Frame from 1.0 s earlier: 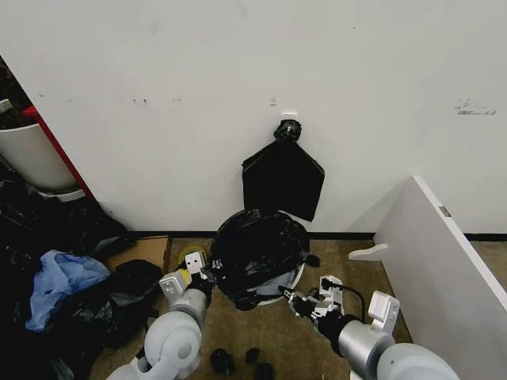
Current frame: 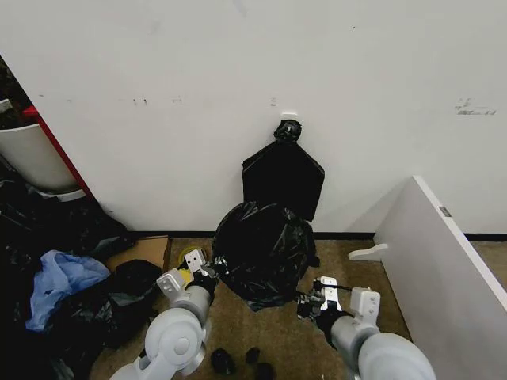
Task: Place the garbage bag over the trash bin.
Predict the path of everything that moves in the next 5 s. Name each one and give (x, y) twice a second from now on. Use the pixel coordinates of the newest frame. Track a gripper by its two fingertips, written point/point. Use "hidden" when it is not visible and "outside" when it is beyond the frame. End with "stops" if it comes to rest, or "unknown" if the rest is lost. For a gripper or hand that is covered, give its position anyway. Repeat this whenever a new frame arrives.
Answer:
black garbage bag: (265, 255) (268, 253) (251, 253) (264, 261) (278, 269) (284, 273) (286, 274) (287, 276) (282, 276) (278, 276) (279, 279)
pale green trash bin: (265, 256) (267, 256) (252, 255) (264, 263) (277, 271) (283, 275) (285, 276) (286, 277) (282, 277) (277, 278) (278, 281)
robot's left gripper: (225, 254)/(225, 253) (229, 260)/(229, 260) (213, 256)/(214, 256) (218, 252)/(219, 252) (239, 258)/(239, 258) (248, 263)/(248, 263) (251, 264)/(252, 264) (243, 260)/(244, 260) (244, 258)/(245, 258) (241, 264)/(241, 264) (242, 281)/(243, 281)
robot's right gripper: (292, 293)/(291, 293) (303, 286)/(303, 286) (319, 294)/(302, 293) (302, 270)/(290, 272) (269, 270)/(269, 271) (272, 266)/(272, 266) (276, 267)/(276, 268) (285, 278)/(285, 278) (286, 279)/(286, 279) (285, 269)/(278, 273) (324, 235)/(298, 239)

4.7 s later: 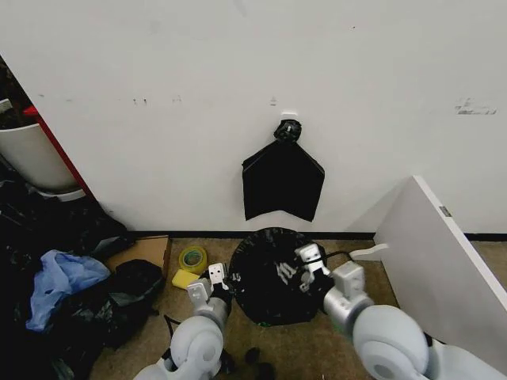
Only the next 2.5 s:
robot's left gripper: (239, 268)/(240, 268) (245, 280)/(246, 279) (235, 277)/(250, 271) (204, 249)/(234, 246) (170, 268)/(210, 271) (166, 272)/(208, 276)
robot's right gripper: (285, 256)/(272, 263) (338, 242)/(304, 244) (341, 244)/(307, 245) (361, 241)/(325, 240) (394, 267)/(352, 266) (389, 270)/(346, 270)

